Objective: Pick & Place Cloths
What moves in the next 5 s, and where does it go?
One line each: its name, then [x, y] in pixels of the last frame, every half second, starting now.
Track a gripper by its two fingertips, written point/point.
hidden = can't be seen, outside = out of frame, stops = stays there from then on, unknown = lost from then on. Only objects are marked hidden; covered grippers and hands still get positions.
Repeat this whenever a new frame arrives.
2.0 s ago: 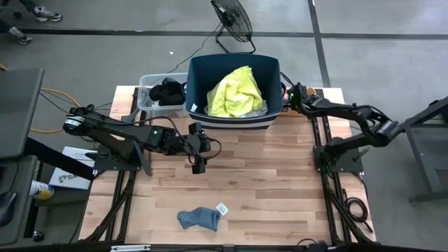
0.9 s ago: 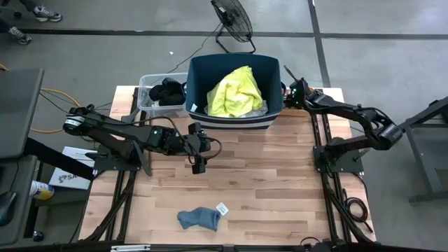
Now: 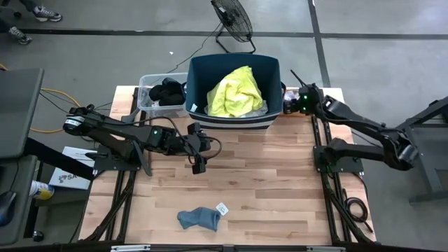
robot's left gripper: [213, 140]/[215, 154] [207, 142]/[210, 156] [204, 147]/[207, 160] [203, 149]/[206, 162] [202, 158]/[204, 171] [199, 166]/[202, 179] [194, 178]/[197, 191] [193, 199]/[191, 213] [196, 208]/[189, 222] [204, 210]/[195, 221] [206, 213]/[197, 223]
robot's right gripper: [289, 102]/[295, 101] [289, 110]/[294, 109] [289, 122]/[293, 119] [276, 148]/[277, 142] [275, 160]/[274, 153] [281, 156]/[280, 150] stops

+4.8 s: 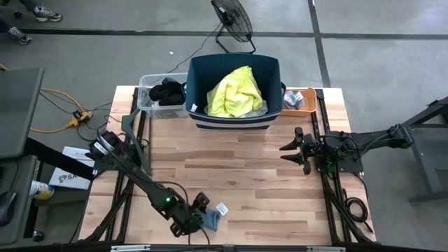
blue sock with tag: [200, 218] [204, 218] [208, 219] [216, 217] [234, 199] [253, 181] [257, 175] [258, 173] [258, 173] [259, 172] [262, 168]
robot's left gripper: [206, 213]/[197, 223] [205, 214]/[198, 225] [201, 218]/[201, 219] [212, 222]/[212, 222] [231, 204]/[231, 204] [249, 179]/[249, 179] [258, 168]/[258, 168] [256, 171]/[256, 171] [255, 171]/[255, 171] [255, 171]/[255, 171] [262, 165]/[262, 166]
robot's right gripper: [280, 156]/[279, 150] [280, 156]/[279, 150] [280, 156]/[279, 150] [280, 156]/[279, 150] [280, 156]/[279, 150] [280, 156]/[279, 150] [280, 157]/[279, 151] [280, 160]/[278, 150] [276, 169]/[271, 153] [273, 178]/[267, 162] [270, 180]/[265, 163]

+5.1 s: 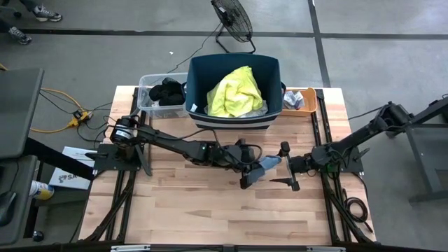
blue sock with tag: [263, 167] [265, 162] [267, 155] [270, 150] [272, 149] [274, 145] [280, 136] [292, 117] [308, 97] [317, 88] [308, 89]
robot's left gripper: [262, 164]/[263, 164] [267, 155]/[267, 155] [268, 145]/[268, 145] [269, 142]/[269, 142] [268, 144]/[268, 144] [264, 144]/[267, 151] [255, 140]/[259, 154] [235, 138]/[239, 152] [227, 135]/[231, 149] [230, 138]/[232, 153] [242, 148]/[241, 163]
robot's right gripper: [269, 180]/[265, 163] [265, 178]/[262, 160] [261, 168]/[262, 151] [262, 161]/[264, 148] [263, 153]/[263, 152] [264, 146]/[265, 146] [272, 133]/[272, 132] [286, 115]/[286, 115] [308, 92]/[308, 91] [316, 85]/[316, 85] [307, 85]/[307, 85]

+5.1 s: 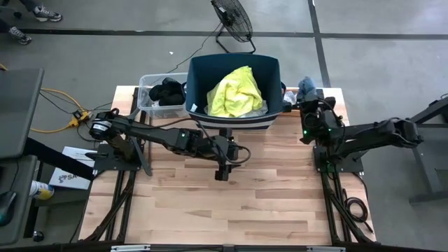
blue sock with tag: [307, 89] [292, 88] [304, 73] [301, 81] [297, 89] [296, 95] stops
robot's left gripper: [242, 148]/[241, 163] [242, 152]/[240, 167] [242, 154]/[240, 169] [240, 148]/[238, 164] [222, 144]/[221, 159] [205, 141]/[205, 156] [193, 139]/[193, 153] [189, 140]/[189, 153] [189, 140]/[189, 153] [189, 138]/[189, 152] [183, 135]/[184, 149]
robot's right gripper: [303, 86]/[303, 86] [287, 84]/[288, 84] [298, 71]/[299, 71] [300, 82]/[300, 81] [296, 93]/[296, 93] [293, 98]/[293, 98] [290, 100]/[292, 100] [285, 100]/[293, 100] [290, 96]/[299, 96] [291, 93]/[298, 93] [281, 109]/[282, 107]

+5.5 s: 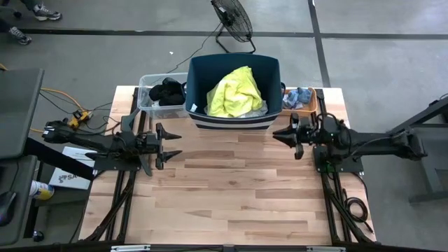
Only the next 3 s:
robot's left gripper: [181, 136]/[182, 150] [179, 134]/[181, 147] [175, 132]/[177, 144] [177, 137]/[178, 151] [177, 138]/[177, 151] [178, 145]/[176, 159] [178, 145]/[176, 159]
robot's right gripper: [273, 135]/[272, 133] [275, 139]/[275, 137] [276, 141]/[276, 139] [276, 150]/[275, 148] [277, 152]/[276, 149] [278, 150]/[277, 147] [278, 134]/[278, 132]

